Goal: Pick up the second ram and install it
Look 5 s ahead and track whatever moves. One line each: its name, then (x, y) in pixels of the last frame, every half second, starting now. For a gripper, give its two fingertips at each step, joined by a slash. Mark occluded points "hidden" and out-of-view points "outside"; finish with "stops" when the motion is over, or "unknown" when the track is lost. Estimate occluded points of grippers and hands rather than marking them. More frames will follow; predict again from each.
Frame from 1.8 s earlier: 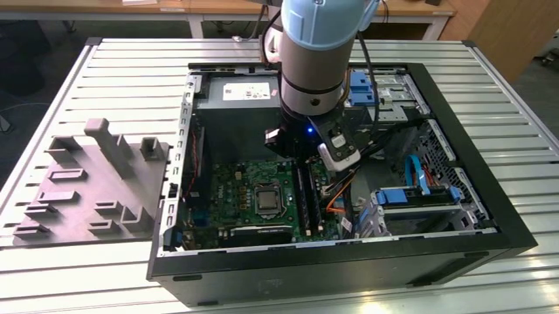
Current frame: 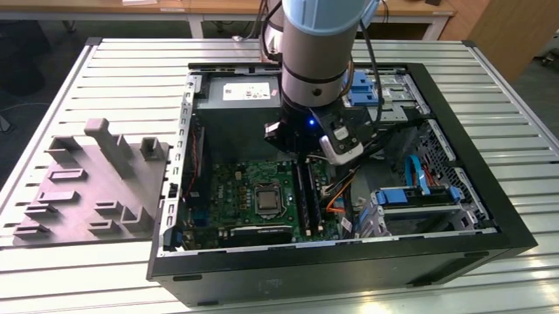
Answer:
gripper: (301, 160)/(301, 160) (301, 159)/(301, 159) (302, 164)/(302, 164) (303, 171)/(303, 171) (305, 179)/(305, 179) (306, 190)/(306, 190) (307, 195)/(307, 195) (306, 197)/(306, 197) (307, 199)/(307, 199) stops

